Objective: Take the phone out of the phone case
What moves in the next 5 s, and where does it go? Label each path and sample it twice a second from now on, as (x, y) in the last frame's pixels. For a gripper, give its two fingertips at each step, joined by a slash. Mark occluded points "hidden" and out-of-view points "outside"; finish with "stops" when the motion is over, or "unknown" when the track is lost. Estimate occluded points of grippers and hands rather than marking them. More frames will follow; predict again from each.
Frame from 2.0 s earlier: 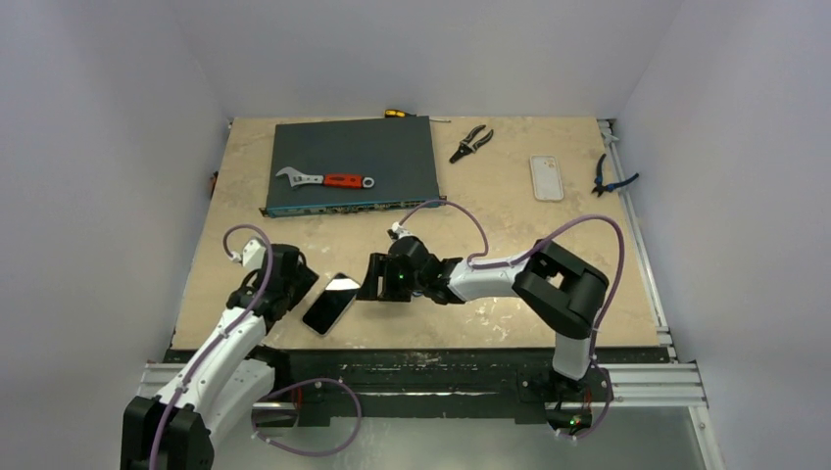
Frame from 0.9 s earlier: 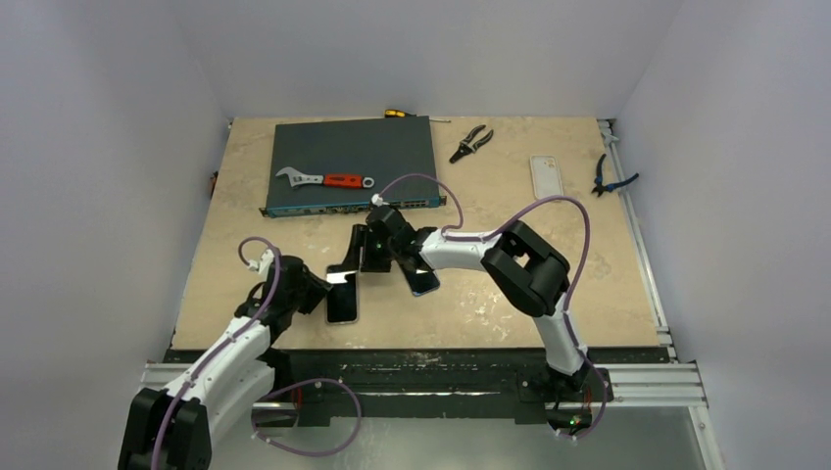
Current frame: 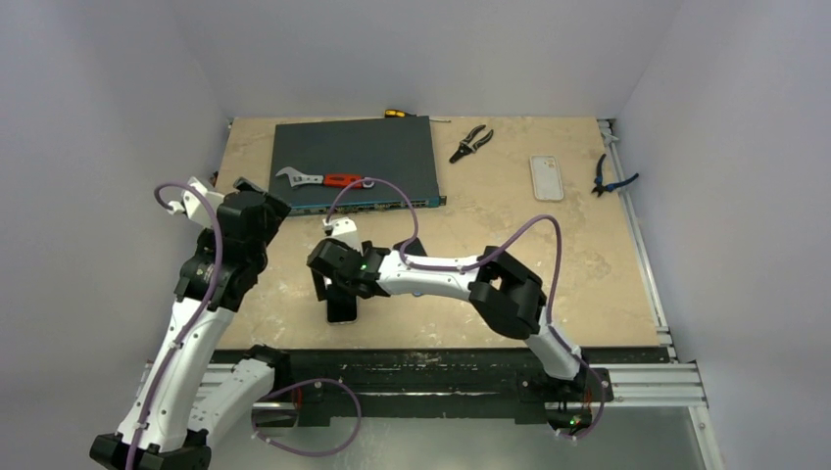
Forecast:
black phone in light-edged case: (341, 293) (341, 293) (341, 293) (341, 293) (341, 293) (351, 291) (384, 282) (416, 272) (455, 266) (469, 265) (468, 265)
robot's left gripper: (251, 231)/(274, 199) (242, 238)/(265, 205) (241, 240)/(263, 206) (242, 244)/(264, 210) (244, 246)/(266, 213) (249, 249)/(270, 216) (267, 243)/(290, 214) (302, 243)/(327, 220) (325, 244)/(348, 226) (333, 253)/(354, 237) (330, 261)/(352, 245)
robot's right gripper: (326, 285)/(363, 275) (328, 284)/(365, 275) (322, 285)/(359, 277) (325, 286)/(361, 280) (327, 287)/(361, 280) (335, 289)/(365, 282) (372, 291)/(401, 276) (403, 270)/(433, 257) (442, 256)/(473, 247) (454, 257)/(483, 251) (448, 259)/(483, 255)

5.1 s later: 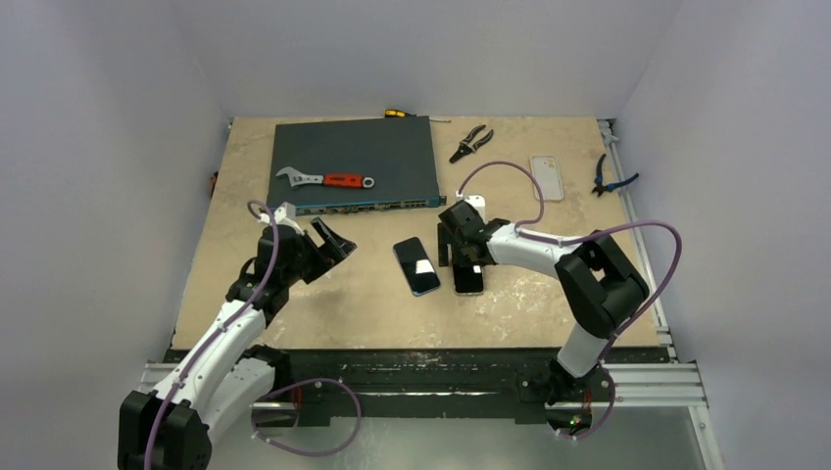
black phone in light-edged case: (467, 265) (467, 265) (469, 265) (459, 262) (451, 269) (452, 269) (450, 268) (447, 264) (420, 243) (387, 185) (382, 180)
robot's left gripper: (330, 261)/(352, 246) (330, 261)/(352, 246) (330, 263)/(353, 247) (361, 258)/(384, 249) (411, 247)/(432, 247) (431, 241)/(440, 241) (441, 239)/(443, 239) (441, 241)/(443, 241) (409, 216)/(410, 216) (362, 169)/(363, 169) (355, 164)/(355, 163)
robot's right gripper: (448, 260)/(484, 258) (449, 260)/(484, 260) (453, 263)/(482, 261) (443, 261)/(472, 250) (434, 270)/(462, 255) (433, 270)/(461, 254) (433, 269)/(461, 254) (432, 266)/(460, 250) (422, 257)/(453, 243) (428, 235)/(444, 219) (401, 221)/(407, 214)

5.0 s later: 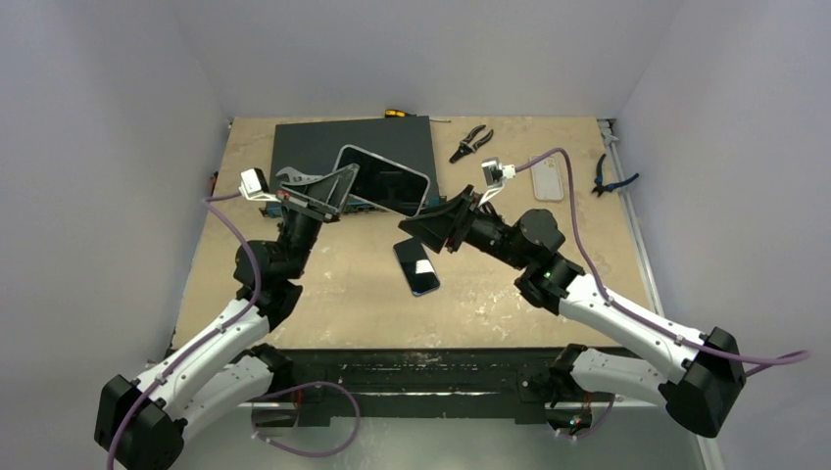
black phone in light-edged case: (382, 180) (378, 178) (380, 173) (394, 158) (416, 178) (433, 248) (414, 208) (395, 182) (385, 178) stops
robot's left gripper: (355, 164)/(355, 163) (351, 163)/(350, 162) (355, 159)/(354, 158) (379, 147)/(378, 146) (411, 158)/(410, 155) (427, 230)/(428, 227) (397, 184)/(398, 182) (370, 159)/(370, 158) (359, 155)/(359, 154) stops
robot's right gripper: (401, 222)/(408, 214) (395, 212)/(398, 206) (396, 208)/(397, 206) (406, 197)/(408, 195) (410, 212)/(412, 207) (431, 192)/(432, 191) (454, 211)/(475, 182) (427, 215)/(437, 205) (420, 214)/(428, 210) (427, 213)/(436, 206) (415, 211)/(423, 207)

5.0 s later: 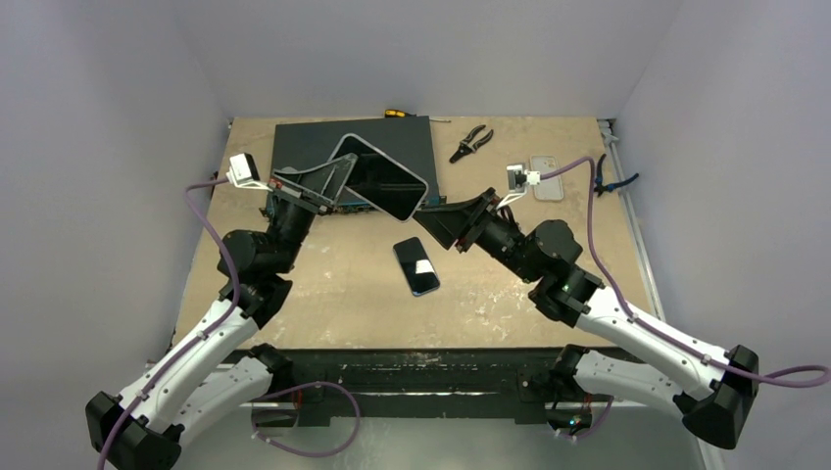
black phone in light-edged case: (379, 177) (380, 180) (386, 184) (386, 185) (387, 196) (383, 189) (379, 176) (377, 172) (375, 169) (380, 162) (390, 158)
robot's left gripper: (353, 154)/(353, 153) (355, 156)/(355, 155) (364, 158)/(363, 158) (365, 160)/(364, 160) (374, 175)/(373, 175) (384, 182)/(384, 182) (366, 162)/(366, 162) (364, 157)/(364, 156) (363, 156)/(363, 155) (368, 152)/(367, 152) (390, 148)/(389, 147)
robot's right gripper: (415, 211)/(423, 207) (420, 209)/(424, 198) (405, 203)/(404, 198) (399, 199)/(399, 199) (404, 209)/(403, 209) (408, 209)/(407, 208) (423, 215)/(425, 201) (404, 211)/(407, 203) (400, 202)/(401, 200) (399, 202)/(400, 198) (410, 199)/(413, 192)

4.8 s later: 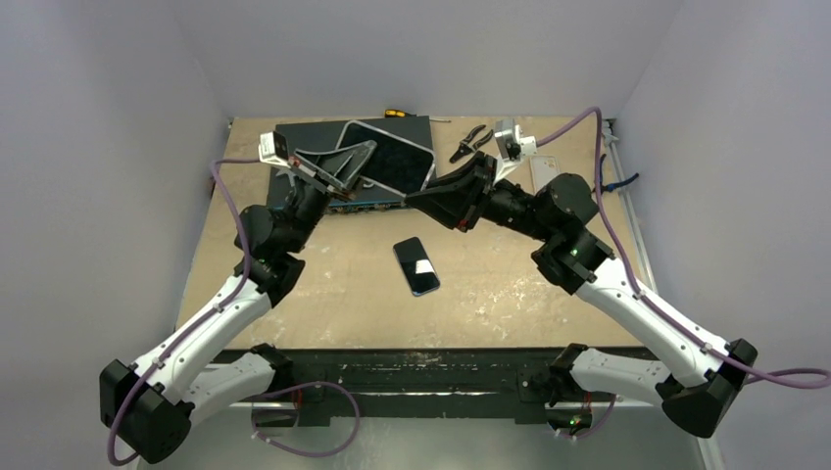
black phone in light-edged case: (386, 157) (398, 161) (404, 163) (407, 163) (409, 158) (408, 150) (414, 159) (423, 193) (400, 188) (386, 175) (386, 175)
robot's left gripper: (381, 147)/(381, 146) (398, 151)/(397, 150) (405, 155)/(404, 154) (406, 155)/(406, 154) (409, 150)/(408, 149) (408, 144)/(407, 143) (414, 146)/(413, 146) (431, 198)/(431, 198) (388, 170)/(388, 169) (376, 159)/(377, 159) (375, 159)/(376, 159)
robot's right gripper: (406, 197)/(408, 191) (415, 202)/(418, 195) (419, 205)/(423, 197) (423, 202)/(427, 194) (429, 192)/(433, 184) (433, 181)/(439, 172) (442, 163)/(448, 156) (486, 136)/(491, 133) (469, 179)/(501, 169) (438, 195)/(450, 187) (439, 189)/(453, 184)

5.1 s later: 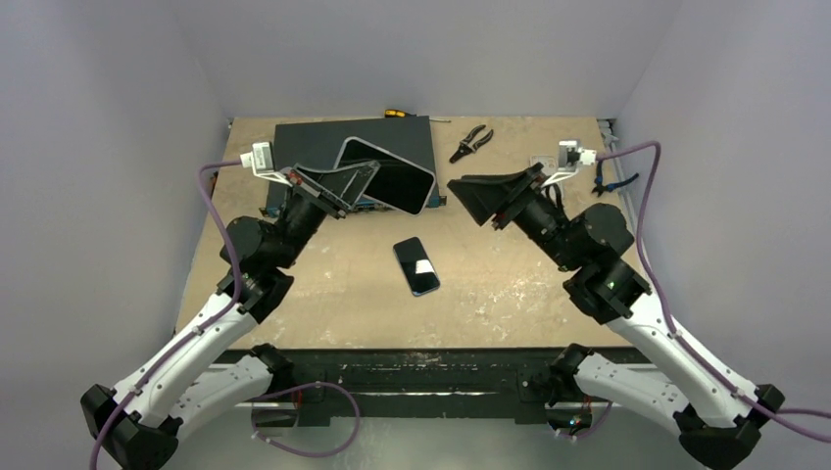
black phone in light-edged case: (386, 175) (383, 178) (383, 182) (383, 184) (385, 178) (387, 169) (391, 171) (416, 198) (408, 196) (395, 179) (393, 177)
robot's left gripper: (375, 160)/(375, 160) (373, 163)/(374, 163) (374, 168)/(374, 168) (373, 167)/(373, 168) (380, 164)/(380, 164) (386, 156)/(385, 156) (383, 152)/(382, 152) (414, 180)/(413, 180) (404, 179)/(404, 178) (387, 160)/(387, 160) (388, 160)/(388, 160)
robot's right gripper: (449, 180)/(462, 176) (430, 180)/(434, 179) (429, 179)/(423, 178) (430, 179)/(427, 179) (432, 171)/(428, 171) (433, 157)/(428, 157) (427, 151)/(421, 151) (430, 165)/(426, 164) (479, 191)/(466, 171) (446, 189)/(453, 185) (432, 197)/(438, 195)

